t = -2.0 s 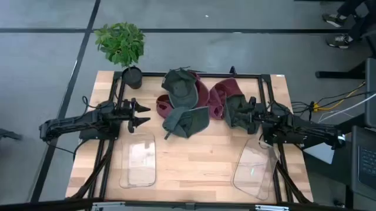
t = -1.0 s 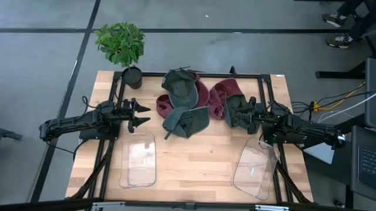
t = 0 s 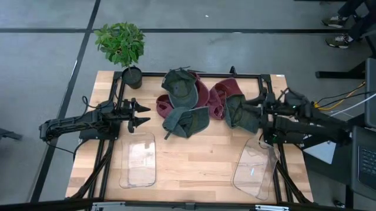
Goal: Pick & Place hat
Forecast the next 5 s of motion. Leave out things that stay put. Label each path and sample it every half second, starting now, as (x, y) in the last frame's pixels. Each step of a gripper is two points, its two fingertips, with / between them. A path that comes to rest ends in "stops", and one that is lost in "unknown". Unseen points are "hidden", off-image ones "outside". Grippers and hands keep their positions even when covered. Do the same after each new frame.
green baseball cap: (186, 122) (186, 122) (186, 122) (186, 122) (186, 122) (186, 122) (186, 122) (186, 110) (185, 101) stops
robot's left gripper: (151, 111)/(151, 119) (151, 111)/(151, 119) (151, 111)/(151, 119) (151, 111)/(151, 119) (151, 111)/(151, 119) (151, 111)/(151, 119) (151, 111)/(151, 119) (151, 111)/(151, 119) (151, 110)/(151, 118) (145, 97)/(141, 99) (132, 85)/(125, 89)
robot's right gripper: (241, 108)/(242, 103) (224, 104)/(225, 99) (198, 109)/(199, 104) (189, 119)/(190, 115) (201, 112)/(202, 107) (202, 108)/(202, 101) (201, 112)/(201, 106) (205, 105)/(205, 105) (210, 88)/(211, 88) stops

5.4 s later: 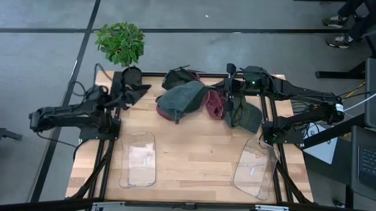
green baseball cap: (183, 99) (184, 99) (185, 100) (186, 98) (186, 95) (184, 92) (179, 88) (168, 95) (182, 115) (185, 115) (187, 115)
robot's left gripper: (154, 86)/(150, 91) (172, 91)/(171, 100) (173, 94)/(173, 104) (176, 90)/(177, 100) (175, 90)/(176, 92) (173, 79)/(173, 79) (168, 71)/(168, 71) (178, 93)/(178, 93) (183, 98)/(183, 98) (184, 99)/(184, 99) (186, 97)/(186, 97)
robot's right gripper: (209, 88)/(210, 87) (209, 89)/(209, 89) (207, 88)/(207, 87) (206, 86)/(206, 85) (206, 86)/(206, 86) (206, 86)/(206, 85) (207, 92)/(208, 88) (205, 100)/(204, 90) (197, 108)/(193, 96) (190, 106)/(186, 94) (187, 112)/(182, 101)

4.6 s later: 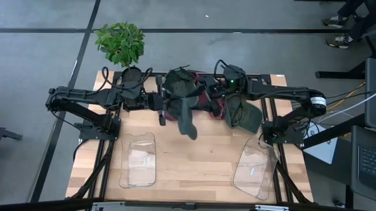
green baseball cap: (185, 115) (187, 114) (189, 113) (187, 109) (185, 105) (199, 115) (225, 135) (242, 149) (246, 152) (250, 156) (251, 158)
robot's left gripper: (184, 98)/(184, 98) (186, 97)/(186, 97) (186, 95)/(186, 96) (177, 88)/(179, 94) (168, 87)/(171, 92) stops
robot's right gripper: (191, 109)/(186, 97) (187, 112)/(182, 101) (185, 109)/(185, 108) (185, 108)/(185, 108) (181, 98)/(181, 98) (194, 100)/(194, 99) (224, 117)/(224, 117) (244, 147)/(244, 147) (246, 151)/(246, 151) (245, 156)/(246, 156) (248, 163)/(248, 163)

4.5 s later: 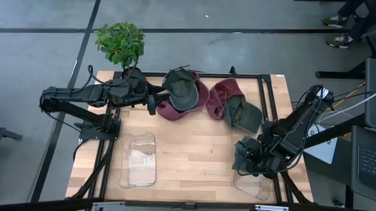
robot's left gripper: (166, 89)/(170, 94) (166, 88)/(170, 93) (166, 88)/(170, 93) (166, 88)/(170, 93) (166, 88)/(170, 93) (166, 87)/(170, 93) (170, 91)/(175, 98) (170, 85)/(175, 91) (166, 84)/(171, 90) (160, 81)/(165, 88) (158, 78)/(163, 85)
robot's right gripper: (245, 156)/(246, 156) (248, 163)/(248, 163) (255, 162)/(256, 157) (262, 158)/(264, 150) (255, 137)/(256, 131) (228, 112)/(231, 104) (193, 100)/(195, 92) (188, 95)/(189, 88) (191, 92)/(195, 87) (193, 95)/(198, 92) (196, 89)/(200, 86)

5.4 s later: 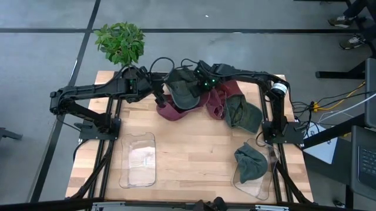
green baseball cap: (183, 87) (182, 89) (177, 84) (166, 71) (165, 72) (163, 73) (162, 74) (161, 72) (160, 69) (158, 67) (163, 81)
robot's left gripper: (158, 77)/(163, 84) (158, 78)/(163, 85) (155, 74)/(162, 79) (143, 75)/(147, 81) (147, 68)/(152, 76) (147, 70)/(151, 80) (150, 64)/(157, 75) (154, 56)/(162, 67) (147, 53)/(152, 59) (146, 55)/(147, 55) (157, 68)/(157, 69)
robot's right gripper: (196, 94)/(201, 92) (193, 93)/(194, 92) (191, 78)/(191, 78) (189, 58)/(189, 57) (188, 62)/(188, 61) (187, 59)/(187, 58) (185, 63)/(185, 62) (183, 65)/(183, 65) (184, 62)/(184, 61) (184, 63)/(184, 62) (189, 71)/(188, 65)

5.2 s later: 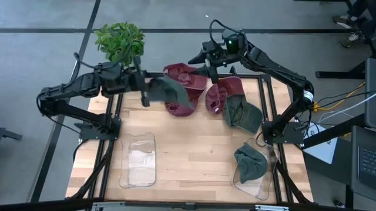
green baseball cap: (167, 92) (177, 95) (186, 99) (195, 102) (196, 101) (198, 98) (208, 89) (224, 91) (235, 109) (245, 129) (255, 145)
robot's left gripper: (165, 78)/(165, 78) (186, 92)/(186, 93) (192, 91)/(192, 92) (192, 88)/(192, 89) (191, 84)/(191, 87) (185, 77)/(187, 84) (178, 79)/(183, 87) (179, 84)/(183, 91) (182, 93)/(185, 101) stops
robot's right gripper: (190, 73)/(188, 64) (197, 87)/(189, 76) (197, 101)/(186, 91) (193, 103)/(186, 96) (191, 96)/(190, 95) (193, 92)/(192, 92) (199, 81)/(199, 80) (219, 79)/(219, 78) (229, 97)/(229, 96) (238, 122)/(238, 122) (249, 135)/(249, 135)

